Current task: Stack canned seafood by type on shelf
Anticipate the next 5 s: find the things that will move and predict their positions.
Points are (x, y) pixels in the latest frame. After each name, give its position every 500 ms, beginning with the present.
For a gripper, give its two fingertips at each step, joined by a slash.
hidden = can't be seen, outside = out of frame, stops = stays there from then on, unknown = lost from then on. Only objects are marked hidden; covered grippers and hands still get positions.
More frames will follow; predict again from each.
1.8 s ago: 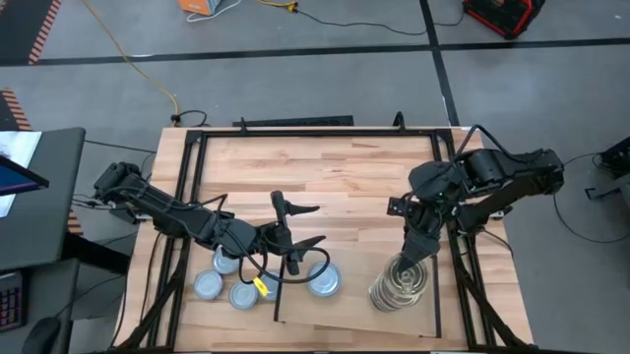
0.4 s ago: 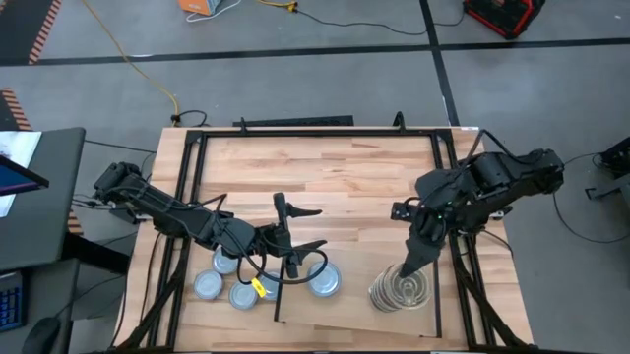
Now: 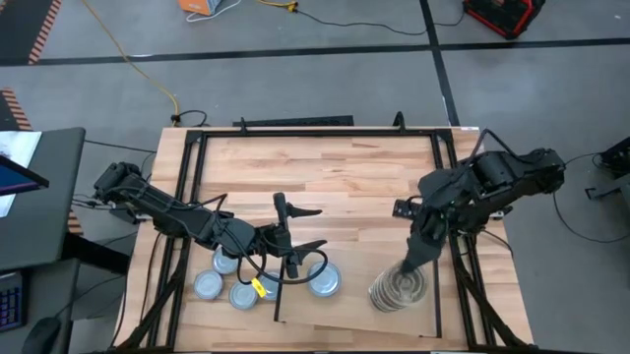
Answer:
robot's left gripper: (322, 213)/(327, 239) (323, 214)/(327, 240) (323, 214)/(327, 241) (324, 212)/(328, 239) (324, 209)/(329, 236) (324, 211)/(329, 237) (324, 211)/(329, 238) (322, 215)/(326, 242) (295, 219)/(299, 245) (278, 205)/(286, 227) (268, 215)/(272, 237)
robot's right gripper: (403, 273)/(406, 266) (403, 274)/(407, 267) (399, 272)/(402, 264) (399, 274)/(402, 267) (397, 272)/(402, 265) (398, 269)/(403, 264) (402, 264)/(406, 259) (392, 190)/(395, 177) (368, 170)/(374, 156) (354, 163)/(361, 151) (353, 164)/(360, 152)

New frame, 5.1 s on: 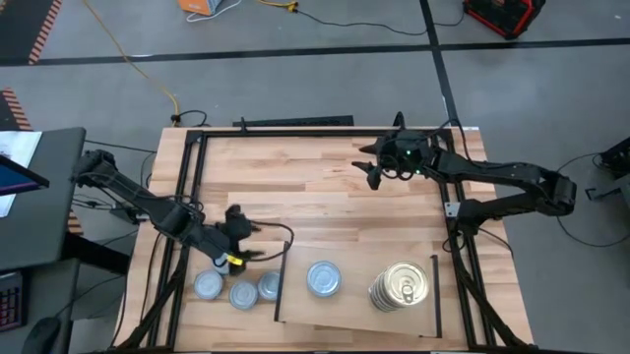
small silver can: (225, 260) hidden hidden hidden (222, 255) (222, 252) (230, 228) (240, 193) (240, 182) stops
small silver can: (208, 285) (208, 285) (208, 285) (208, 285) (208, 285) hidden hidden (217, 215) hidden (214, 212) (214, 212)
small silver can: (243, 295) (243, 295) (244, 284) (248, 240) (248, 234) (248, 234) (259, 218) (275, 196) stops
small silver can: (271, 285) (271, 285) (271, 278) (275, 249) stops
robot's left gripper: (264, 230)/(266, 250) (247, 271)/(248, 291) (244, 269)/(247, 289) (235, 202)/(247, 217) (214, 243)/(220, 261) (212, 253)/(214, 273) (229, 217)/(234, 233) (220, 198)/(230, 215) (240, 175)/(251, 188) (247, 171)/(254, 182) (239, 179)/(243, 191)
robot's right gripper: (353, 163)/(359, 150) (356, 152)/(363, 139) (356, 146)/(364, 135) (354, 152)/(361, 139) (353, 157)/(360, 144) (353, 157)/(360, 144) (352, 160)/(358, 147) (351, 165)/(357, 152) (348, 170)/(352, 157) (352, 163)/(358, 151) (351, 161)/(357, 148)

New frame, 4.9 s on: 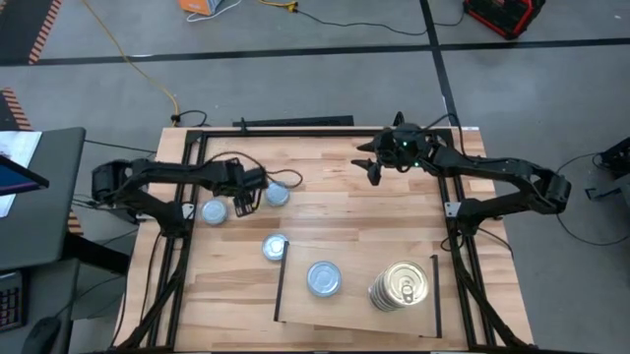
small silver can: (240, 182) (240, 182) (241, 183) (248, 198) (254, 213) (255, 213) (257, 213) (258, 213) (258, 213) hidden (275, 203)
robot's left gripper: (241, 181)/(245, 193) (242, 184)/(245, 195) (243, 193)/(243, 194) (246, 204)/(246, 204) (247, 206)/(247, 208) (258, 197)/(251, 217) (261, 199)/(251, 215) (267, 209)/(257, 222) (264, 209)/(255, 220) (255, 210)/(251, 217) (270, 179)/(271, 188)

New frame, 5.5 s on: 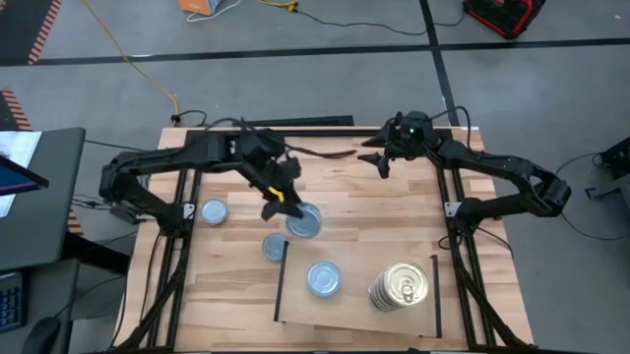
small silver can: (303, 221) (314, 244) (324, 266) (325, 271) stops
robot's left gripper: (303, 210)/(302, 216) (320, 247)/(319, 253) (324, 258)/(323, 264) (326, 272)/(326, 278) (322, 266)/(322, 272) (319, 260)/(321, 270) (315, 265)/(316, 276) (308, 264)/(308, 276) (292, 227)/(293, 244) (257, 214)/(261, 232) (224, 206)/(231, 222)

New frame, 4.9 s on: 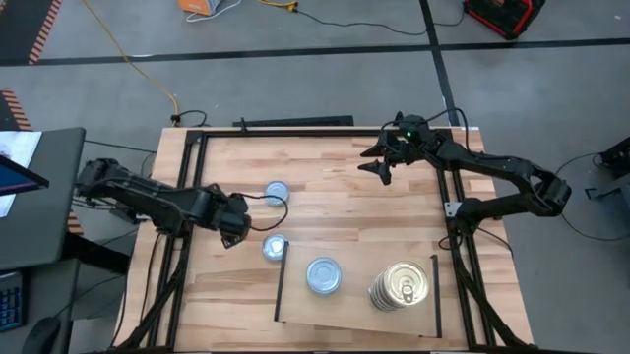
small silver can: hidden hidden (214, 212) (216, 213) (219, 216) (223, 220) (227, 226) (231, 231) hidden hidden hidden
robot's left gripper: (226, 206)/(234, 223) (224, 206)/(232, 222) (213, 215)/(221, 229) (212, 215)/(216, 226) (218, 227)/(219, 230) (227, 234)/(227, 234) (228, 239)/(228, 239) (228, 243)/(228, 243) (233, 225)/(237, 234) (231, 215)/(236, 231) (230, 221)/(234, 235)
robot's right gripper: (358, 167)/(360, 156) (358, 176)/(359, 164) (355, 180)/(357, 168) stops

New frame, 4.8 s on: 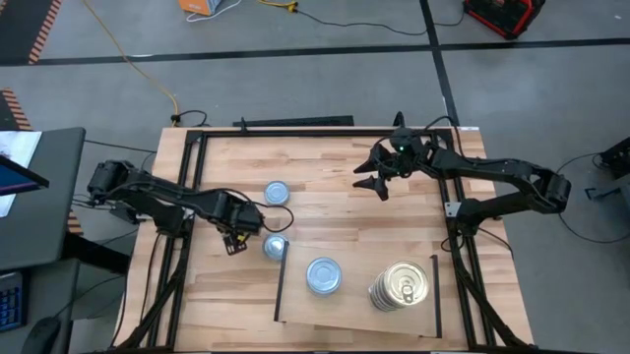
small silver can: hidden hidden (232, 199) (266, 216) (288, 230) (308, 246) (318, 259) (322, 265) (322, 268) stops
robot's left gripper: (229, 220)/(234, 235) (230, 227)/(231, 234) (229, 192)/(234, 199) (264, 209)/(265, 217) (291, 223)/(289, 229) (307, 238)/(305, 242) (318, 253)/(317, 257) (321, 262)/(321, 266) (319, 264)/(320, 269) (319, 263)/(320, 271) (311, 272)/(312, 280)

